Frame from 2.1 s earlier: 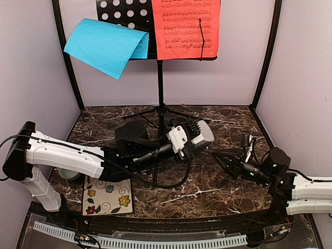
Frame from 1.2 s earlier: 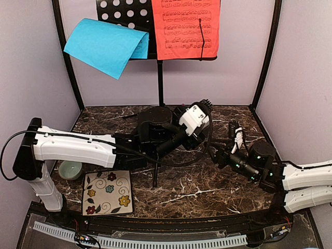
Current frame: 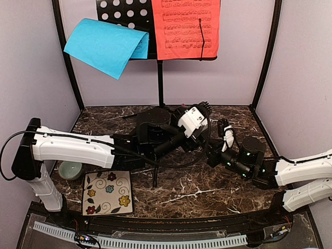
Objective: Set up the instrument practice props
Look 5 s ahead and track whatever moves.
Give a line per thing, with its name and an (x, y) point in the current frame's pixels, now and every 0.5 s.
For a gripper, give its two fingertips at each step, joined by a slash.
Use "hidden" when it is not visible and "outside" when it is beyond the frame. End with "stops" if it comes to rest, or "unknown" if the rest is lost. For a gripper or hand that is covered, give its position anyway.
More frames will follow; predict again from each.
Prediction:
white metronome: (196, 130) (193, 131) (191, 131) (192, 147) (191, 161) (192, 166) stops
robot's left gripper: (196, 112)/(210, 129) (191, 113)/(205, 131) (188, 115)/(203, 136) (190, 126)/(202, 141) (196, 149)/(206, 162) (197, 146)/(209, 159) (190, 144)/(202, 160) (188, 145)/(197, 158) (191, 145)/(197, 154) stops
robot's right gripper: (201, 140)/(201, 140) (202, 139)/(203, 139) (204, 140)/(204, 140) (215, 145)/(220, 146) (214, 143)/(224, 144) (210, 141)/(222, 141) (204, 141)/(216, 141) (198, 142)/(208, 143) (198, 146)/(208, 148) stops

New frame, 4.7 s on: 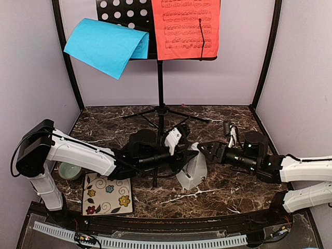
clear plastic metronome cover: (188, 162) (188, 162) (180, 159) (150, 153) (124, 148) (117, 144) stops
robot's left gripper: (192, 145)/(198, 153) (190, 147)/(195, 155) (185, 146)/(189, 155) (151, 133)/(158, 140) (117, 127)/(124, 128) (116, 129)/(123, 129) (116, 131)/(126, 131) (112, 134)/(123, 134) (121, 136)/(130, 139) (124, 133)/(132, 137) (123, 132)/(131, 135)
robot's right gripper: (199, 146)/(208, 147) (198, 147)/(207, 149) (199, 147)/(208, 149) (199, 146)/(208, 148) (198, 146)/(207, 148) (197, 144)/(206, 146) (196, 143)/(206, 144) (197, 144)/(207, 145) (208, 152)/(219, 153) (213, 176)/(219, 177) (204, 172)/(209, 173)

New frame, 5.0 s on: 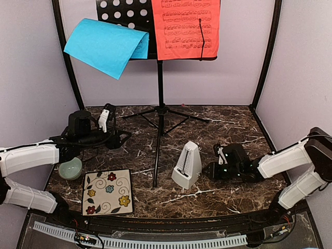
white metronome: (187, 165) (182, 167) (181, 167) (181, 167) (180, 165) (179, 163) (177, 160) (177, 160) (177, 160) (178, 159) (179, 158)
robot's left gripper: (123, 132)/(131, 135) (125, 134)/(132, 138) (136, 144)/(143, 151) (158, 183)/(161, 189) (176, 183)/(178, 187) (191, 175)/(193, 179) (195, 172)/(198, 177) (174, 170)/(180, 180) (158, 158)/(165, 165) stops
robot's right gripper: (203, 171)/(208, 171) (186, 156)/(190, 156) (200, 158)/(204, 158) (199, 172)/(203, 173) (192, 164)/(196, 165) (187, 154)/(191, 155) (189, 144)/(197, 145) (191, 151)/(204, 151) (185, 160)/(199, 159) (186, 167)/(201, 165) (189, 162)/(205, 161)

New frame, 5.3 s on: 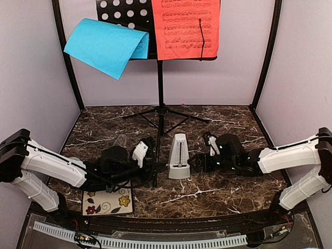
robot's left gripper: (157, 157)/(164, 164) (157, 157)/(165, 164) (157, 157)/(165, 164) (158, 157)/(165, 164) (158, 157)/(165, 164) (158, 157)/(165, 164) (157, 156)/(164, 163) (144, 144)/(152, 149) (119, 132)/(127, 133) (108, 127)/(118, 128) (100, 117)/(118, 118)
robot's right gripper: (189, 161)/(204, 159) (180, 153)/(194, 150) (181, 149)/(192, 147) (183, 150)/(193, 148) (178, 153)/(192, 149) (180, 150)/(196, 147) (198, 151)/(214, 150) (210, 146)/(225, 147) (215, 143)/(231, 143) (219, 119)/(235, 120) (226, 116)/(240, 116)

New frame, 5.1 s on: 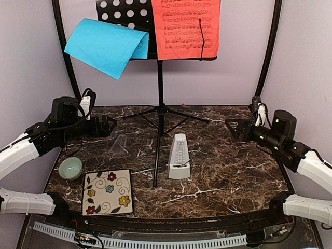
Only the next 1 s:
robot's left gripper: (97, 122)/(116, 122) (90, 147)/(109, 144) (94, 153)/(112, 149)
robot's right gripper: (226, 121)/(240, 121) (227, 140)/(241, 139) (228, 143)/(241, 143)

